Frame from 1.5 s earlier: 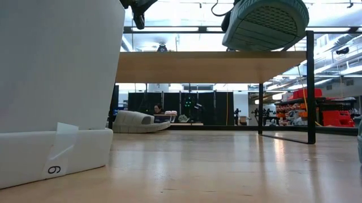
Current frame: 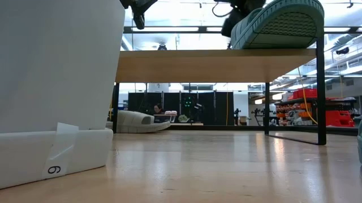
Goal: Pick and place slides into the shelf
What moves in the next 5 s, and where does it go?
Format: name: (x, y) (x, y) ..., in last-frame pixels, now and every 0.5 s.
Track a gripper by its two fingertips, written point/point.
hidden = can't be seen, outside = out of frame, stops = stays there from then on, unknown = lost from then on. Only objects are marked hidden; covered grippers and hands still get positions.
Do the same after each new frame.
right gripper: (249, 27)/(260, 18) (236, 28)/(248, 22) (224, 29)/(235, 27) (227, 21)/(241, 20) (243, 7)/(261, 7) outside outside outside outside outside outside

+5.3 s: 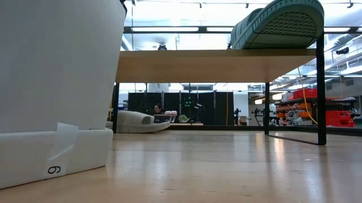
teal slide sandal: hidden hidden hidden hidden (234, 7) (209, 12) (193, 7) (189, 9) (189, 14) (195, 16) (200, 19)
right gripper: outside outside outside outside (235, 2)/(241, 1) (216, 5)/(222, 3) outside outside outside outside (201, 7)/(203, 2)

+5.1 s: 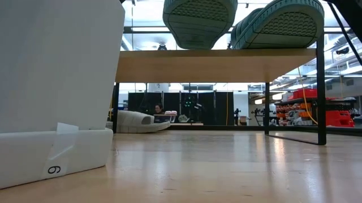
teal slide sandal: (277, 26) (277, 26) (282, 26) (282, 25) (281, 26) (285, 26) (288, 25) stops
teal slide sandal: (200, 20) (208, 24) (214, 23) (211, 24) (211, 27) (214, 26) (216, 24) (215, 24) (214, 24) (216, 28) (221, 28)
right gripper: (201, 7)/(203, 2) (208, 12)/(209, 7) (214, 12)/(215, 7) (217, 17)/(220, 11) (218, 23)/(221, 17) (220, 21)/(224, 16) (222, 17)/(225, 12) (222, 16)/(225, 10) (221, 16)/(224, 10) (216, 24)/(224, 11) (216, 25)/(226, 11)

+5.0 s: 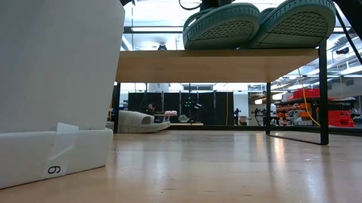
right gripper: (216, 25)/(226, 11) (215, 24)/(225, 10) (215, 23)/(225, 8) (216, 21)/(226, 7) (217, 19)/(226, 6) (218, 16)/(228, 3) (219, 15)/(229, 3) (222, 12)/(232, 2) outside outside outside

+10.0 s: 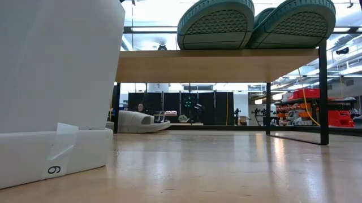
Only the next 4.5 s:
left gripper: outside outside outside outside outside outside outside (140, 46)/(142, 45) (130, 47)/(132, 46) (119, 48)/(121, 47)
right gripper: outside outside (249, 21)/(253, 21) (245, 17)/(249, 17) outside outside outside (206, 27)/(211, 27) (192, 39)/(197, 39) (179, 50)/(183, 50)

